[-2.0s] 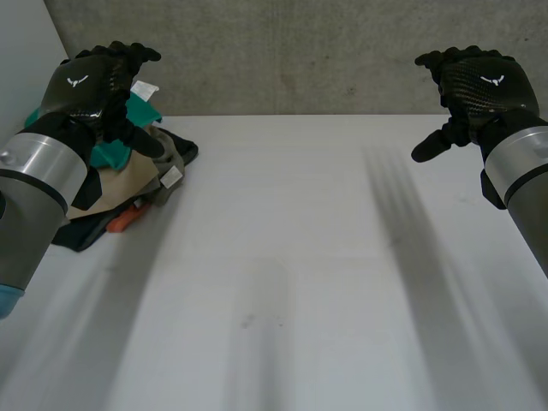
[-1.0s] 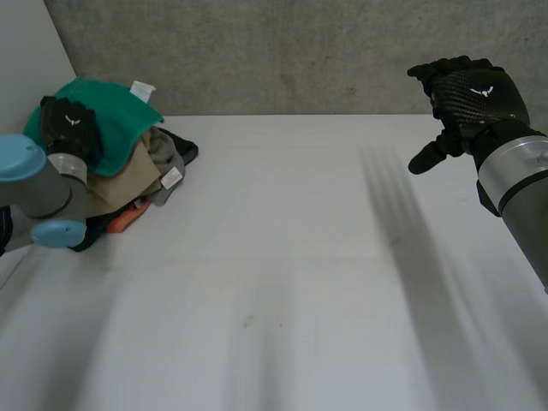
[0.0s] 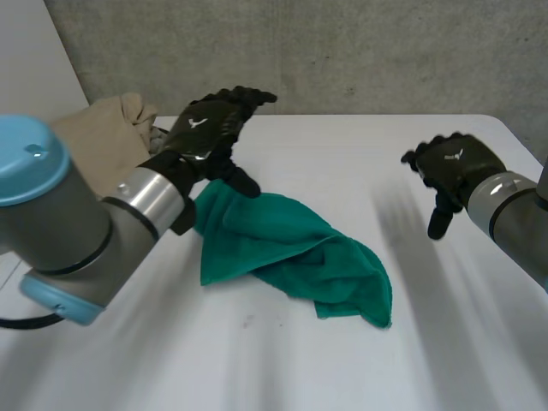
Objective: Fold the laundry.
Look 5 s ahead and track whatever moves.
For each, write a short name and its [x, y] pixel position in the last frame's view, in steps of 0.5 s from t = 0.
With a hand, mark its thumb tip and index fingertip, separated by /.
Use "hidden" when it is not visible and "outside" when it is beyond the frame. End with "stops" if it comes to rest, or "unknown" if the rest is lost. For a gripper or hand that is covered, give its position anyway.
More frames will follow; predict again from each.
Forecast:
green towel: [291, 247] [291, 247] [295, 248] [288, 243] [274, 235] [264, 223] [259, 208] [280, 201] [319, 179] [325, 122] [329, 175]
left robot hand: [256, 193]/[273, 98] [223, 306]/[258, 235] [236, 252]/[252, 210] [219, 213]/[227, 182] [182, 181]/[189, 152] [161, 150]/[167, 122] [157, 122]/[161, 93] [147, 121]/[152, 95] [153, 136]/[161, 115] [174, 125]/[184, 101] [167, 190]/[182, 164]
right robot hand: [435, 235]/[404, 159] [383, 302]/[360, 225] [382, 302]/[363, 236] [378, 280]/[359, 221] [372, 245]/[352, 189] [386, 252]/[366, 197] [416, 269]/[400, 226] [456, 205]/[440, 185] [497, 155]/[479, 135] [472, 131]/[457, 103] [499, 177]/[483, 152]

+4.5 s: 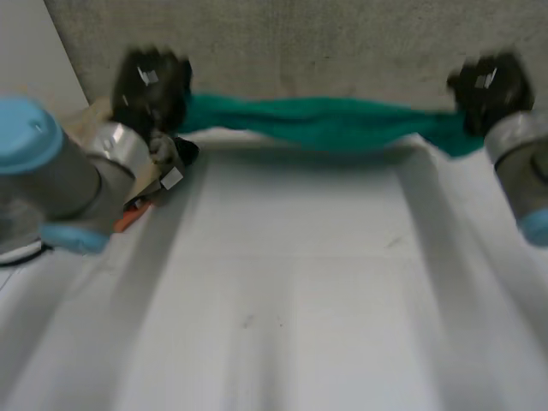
green towel: [325, 122] [329, 175] [333, 228] [335, 262] [330, 226] [327, 202] [333, 230] [339, 232] [375, 237] [364, 234] [315, 245]
left robot hand: [174, 125]/[184, 101] [167, 190]/[182, 164] [160, 255]/[180, 228] [157, 299]/[180, 271] [171, 260]/[189, 234] [181, 226]/[196, 200] [181, 210]/[195, 184] [194, 207]/[214, 142] [187, 217]/[208, 144] [181, 226]/[203, 150] [193, 226]/[215, 148]
right robot hand: [472, 131]/[457, 103] [499, 177]/[483, 152] [526, 223]/[508, 202] [542, 256]/[523, 237] [514, 234]/[496, 213] [491, 215]/[476, 194] [496, 211]/[482, 194] [493, 187]/[482, 146] outside [406, 184]/[370, 144] [352, 240]/[310, 175]

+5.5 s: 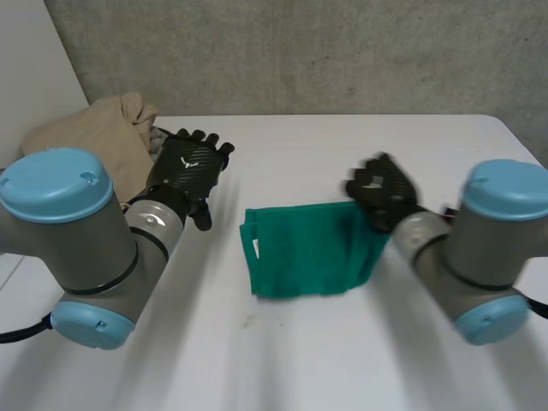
green towel: [310, 248] [291, 249] [287, 250] [285, 250] [344, 215] [418, 179] [499, 177] [515, 176] stops
khaki shorts: [94, 154] [94, 154] [94, 154] [94, 154] [94, 154] [94, 154] [94, 154] [95, 155] [103, 152] [161, 141] [286, 190]
gray towel: [94, 184] [94, 184] [94, 184] [94, 184] [94, 184] [94, 184] [94, 184] [94, 184] [94, 185] [94, 182] [116, 177]
left robot hand: [204, 226]/[230, 147] [255, 217]/[272, 138] [257, 288]/[261, 222] [290, 237]/[340, 158] [293, 226]/[351, 145] [293, 227]/[350, 145] [304, 234]/[365, 152] [222, 173]/[252, 92] [97, 166]/[109, 118] [178, 120]/[187, 94] [310, 198]/[333, 143]
right robot hand: [379, 227]/[351, 190] [342, 238]/[320, 167] [325, 281]/[303, 218] [331, 292]/[320, 224] [383, 232]/[378, 185] [433, 170]/[433, 144] outside [510, 173]/[494, 101] [442, 244]/[403, 174] [462, 230]/[430, 154] [463, 224]/[433, 145]

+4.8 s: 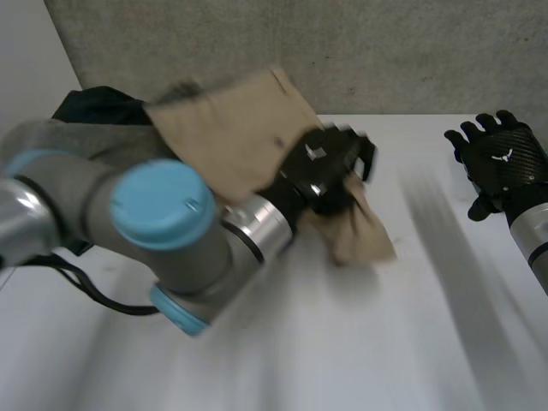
khaki shorts: [267, 163] [315, 232] [316, 232] [315, 220] [335, 214] [389, 265] [389, 266] [366, 113] [332, 180] [324, 183] [316, 187]
gray towel: [104, 156] [133, 208] stops
left robot hand: [347, 204]/[366, 177] [255, 188]/[283, 91] [228, 197]/[249, 138] [236, 175]/[251, 145] [330, 115]/[359, 52] [331, 178]/[380, 77] [292, 242]/[318, 200] [254, 47]/[267, 19] [253, 237]/[272, 204] [244, 219]/[261, 187] [235, 201]/[251, 170]
right robot hand: [474, 215]/[449, 134] [445, 237]/[409, 162] [411, 237]/[375, 161] [409, 223]/[378, 143] [488, 186]/[472, 97] [493, 212]/[473, 134] [455, 269]/[438, 222] [476, 56]/[463, 17] [420, 179]/[405, 152] [426, 185]/[408, 156] [432, 191]/[410, 159]

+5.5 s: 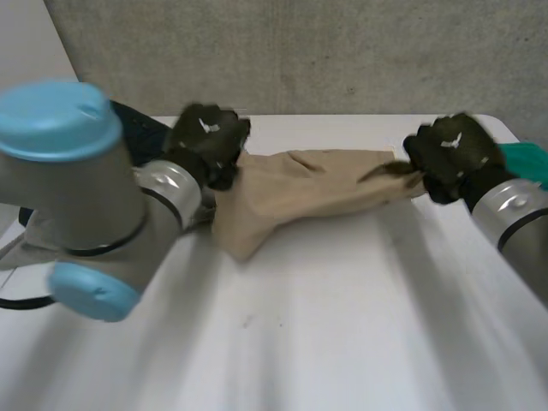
khaki shorts: [308, 190] [316, 200] [324, 210] [331, 220] [338, 185] [353, 110] [342, 127] [351, 222] [362, 145] [350, 114] [336, 216]
left robot hand: [226, 183]/[240, 152] [231, 176]/[245, 145] [235, 169]/[250, 138] [238, 169]/[253, 138] [199, 146]/[212, 115] outside [230, 154]/[247, 120] [210, 284]/[240, 247] outside outside [216, 275]/[245, 237]
right robot hand: [438, 197]/[413, 163] [438, 222]/[415, 174] [437, 247]/[418, 185] [437, 256]/[421, 196] [491, 170]/[468, 127] outside [438, 144]/[426, 120] [474, 248]/[443, 212] outside outside [446, 235]/[417, 200]

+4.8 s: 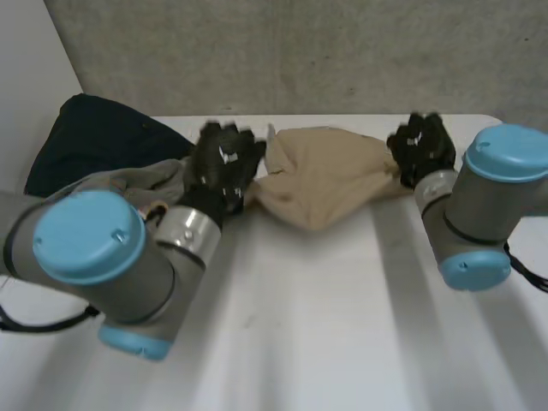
khaki shorts: [325, 176] [353, 276] [358, 278] [355, 278] [352, 276] [351, 277] [351, 277] [363, 291] [360, 233] [375, 253] [378, 253]
left robot hand: [234, 209]/[253, 176] [188, 373]/[233, 330] [256, 271]/[292, 219] [261, 214]/[287, 178] [240, 233]/[262, 192] [229, 284]/[256, 213] [240, 398]/[264, 351] [239, 349]/[276, 307] [272, 187]/[288, 156] [271, 213]/[297, 140] [264, 202]/[289, 123]
right robot hand: [408, 182]/[395, 152] [502, 315]/[450, 272] [492, 316]/[450, 276] [481, 315]/[445, 278] [478, 307]/[444, 272] [473, 296]/[441, 253] [479, 299]/[446, 255] [531, 337]/[490, 301] [460, 206]/[444, 169] [474, 292]/[450, 232] [505, 232]/[491, 160]

